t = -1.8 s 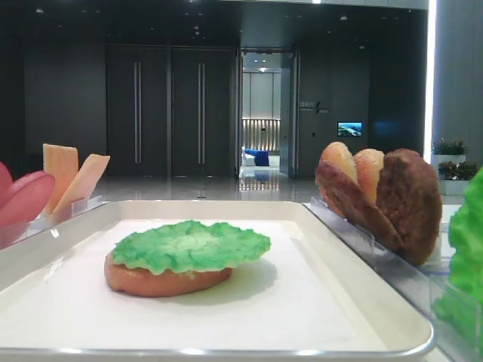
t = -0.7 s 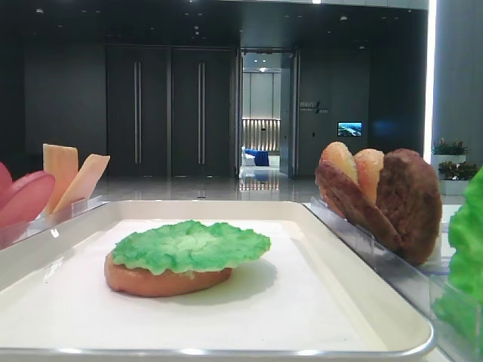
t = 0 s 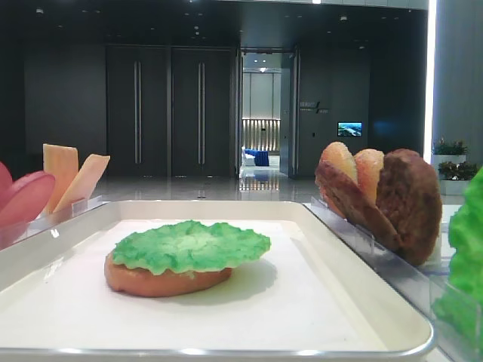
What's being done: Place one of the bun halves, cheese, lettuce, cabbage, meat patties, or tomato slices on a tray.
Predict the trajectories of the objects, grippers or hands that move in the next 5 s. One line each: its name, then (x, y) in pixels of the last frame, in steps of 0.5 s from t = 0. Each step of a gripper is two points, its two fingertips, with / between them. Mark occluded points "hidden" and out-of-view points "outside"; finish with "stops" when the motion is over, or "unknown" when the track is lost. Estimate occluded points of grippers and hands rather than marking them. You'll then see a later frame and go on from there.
red tomato slice: (19, 209) (19, 209) (19, 209) (19, 209) (19, 209) (19, 208) (19, 206) (20, 204) (51, 167) (144, 141) (203, 147)
robot's left gripper: outside outside outside outside outside/(43, 107) (8, 148)/(83, 147) (9, 198)/(75, 199) (17, 202)/(23, 202) (53, 149)/(59, 149) (132, 136)/(138, 134) (214, 125)/(219, 121)

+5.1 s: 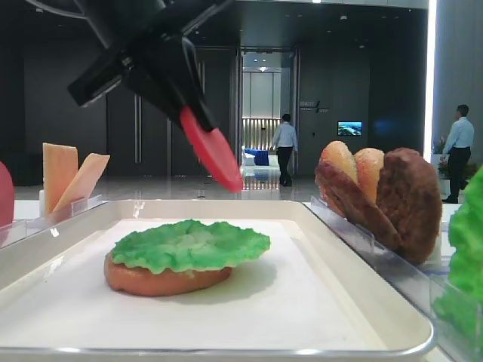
red tomato slice: (211, 149) (206, 170) (204, 186) (208, 196) (213, 205) (212, 204) (210, 203) (203, 203) (190, 211) (180, 223) (177, 231)
robot's left gripper: (208, 137)/(213, 134) (204, 162)/(209, 158) (198, 172)/(203, 169) (204, 173)/(210, 169) (203, 198)/(209, 195) (203, 197)/(209, 194) (201, 196)/(206, 192) (194, 193)/(200, 190) (172, 205)/(195, 193) (104, 175)/(153, 157) (96, 97)/(153, 73)

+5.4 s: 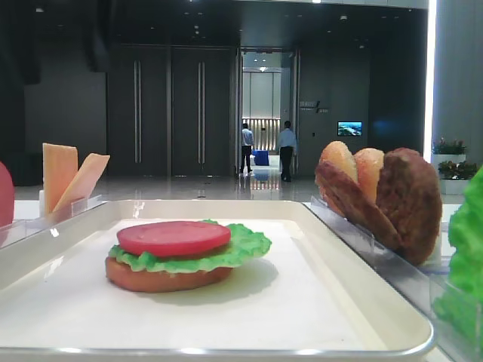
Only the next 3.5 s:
robot's left gripper: (33, 87)/(94, 79) outside outside stops

